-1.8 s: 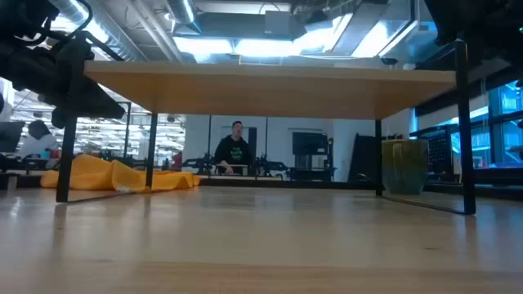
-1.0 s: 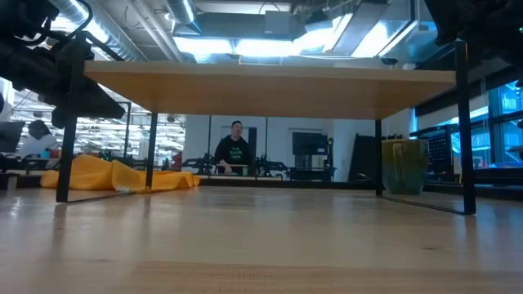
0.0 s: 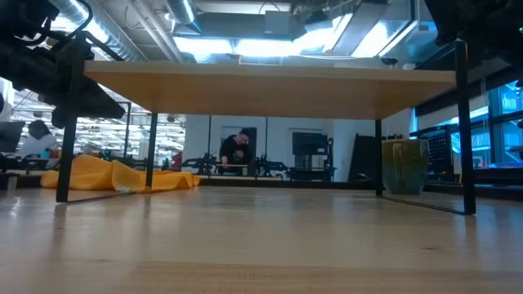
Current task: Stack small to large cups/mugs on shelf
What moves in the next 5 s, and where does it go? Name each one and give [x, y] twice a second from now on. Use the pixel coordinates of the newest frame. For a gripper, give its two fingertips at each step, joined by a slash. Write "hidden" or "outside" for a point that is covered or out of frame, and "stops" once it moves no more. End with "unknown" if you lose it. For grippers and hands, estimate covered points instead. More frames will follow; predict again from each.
left gripper: [125, 111]/[120, 118] [125, 111]/[120, 118] [125, 111]/[120, 118] [125, 107]/[121, 113] [126, 78]/[123, 84] [127, 43]/[125, 50] [127, 29]/[126, 37] [127, 29]/[126, 37] [127, 29]/[125, 36] [126, 29]/[124, 36] [130, 23]/[129, 30]
right gripper: [436, 39]/[440, 45] [436, 39]/[440, 45] [436, 39]/[440, 45] [453, 19]/[457, 25] [457, 13]/[458, 24] [456, 13]/[454, 28] [455, 13]/[451, 31] [455, 13]/[448, 33] [453, 20]/[448, 39] [451, 22]/[447, 42] [429, 10]/[439, 45]

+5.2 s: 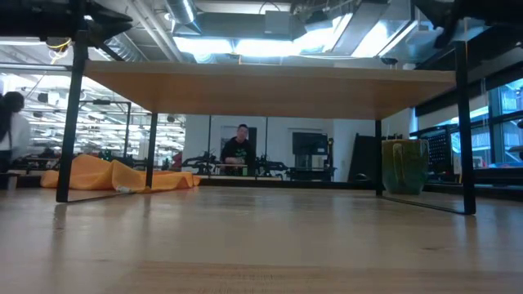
left gripper: [133, 19]/[132, 26] [141, 56]/[138, 61] [130, 96]/[126, 102] [127, 113]/[122, 118] stops
right gripper: [414, 2]/[435, 47] [384, 20]/[396, 33] [386, 34]/[399, 44] [393, 55]/[410, 62] [394, 71]/[411, 75] [394, 89]/[411, 91] [394, 109]/[411, 109] [394, 128]/[410, 127] [389, 126]/[405, 126] [382, 109]/[398, 111] [377, 93]/[393, 97]

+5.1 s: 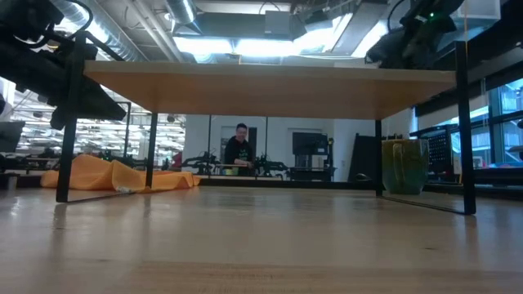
right gripper: [376, 90]/[392, 94] [337, 21]/[341, 40] [354, 8]/[369, 16] [360, 22]/[379, 27] [362, 64]/[375, 67] [389, 84]/[403, 85] [396, 104]/[411, 105] [403, 123]/[420, 124] [405, 131]/[424, 133] [411, 130]/[431, 131] [416, 128]/[438, 127]

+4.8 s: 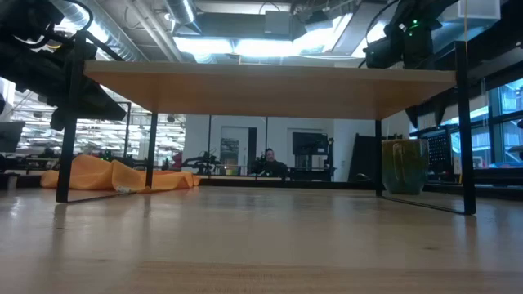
right gripper: [417, 129]/[437, 128] [416, 127]/[438, 126] [418, 127]/[441, 126] [419, 133]/[444, 132] [412, 137]/[436, 136] [411, 141]/[434, 141] [410, 144]/[433, 145] [409, 148]/[431, 149] [414, 147]/[437, 147] stops

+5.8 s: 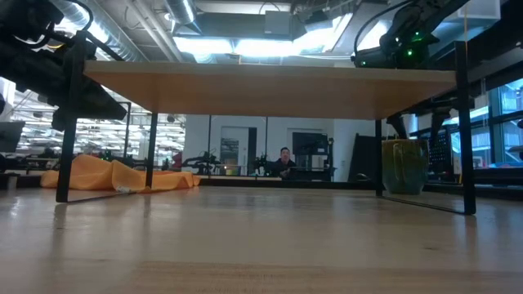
green glazed ceramic mug: [405, 167] [405, 167] [404, 167] [403, 167] [399, 167] [397, 167] [396, 167] [393, 167] [390, 165] [380, 157] [365, 136]
right gripper: [408, 147]/[430, 149] [408, 148]/[428, 150] [409, 149]/[425, 151] [409, 150]/[423, 153] [411, 150]/[421, 153] [412, 150]/[421, 153] [412, 150]/[420, 153] [412, 150]/[417, 152] [409, 148]/[414, 150] [399, 139]/[404, 140] [381, 117]/[387, 119]

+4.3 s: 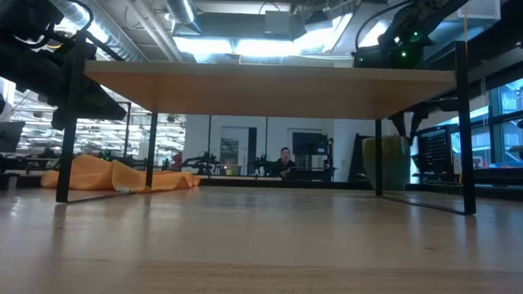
green glazed ceramic mug: [386, 163] [373, 149] [353, 117] [328, 78] [322, 45] [338, 29] [358, 30] [363, 35] stops
right gripper: [405, 145]/[410, 147] [391, 129]/[395, 131] [368, 98]/[373, 100] [348, 64]/[352, 67] [347, 43]/[352, 47] [367, 27]/[372, 31] [388, 27]/[393, 30] [394, 30]/[400, 33] [393, 30]/[400, 33] outside outside

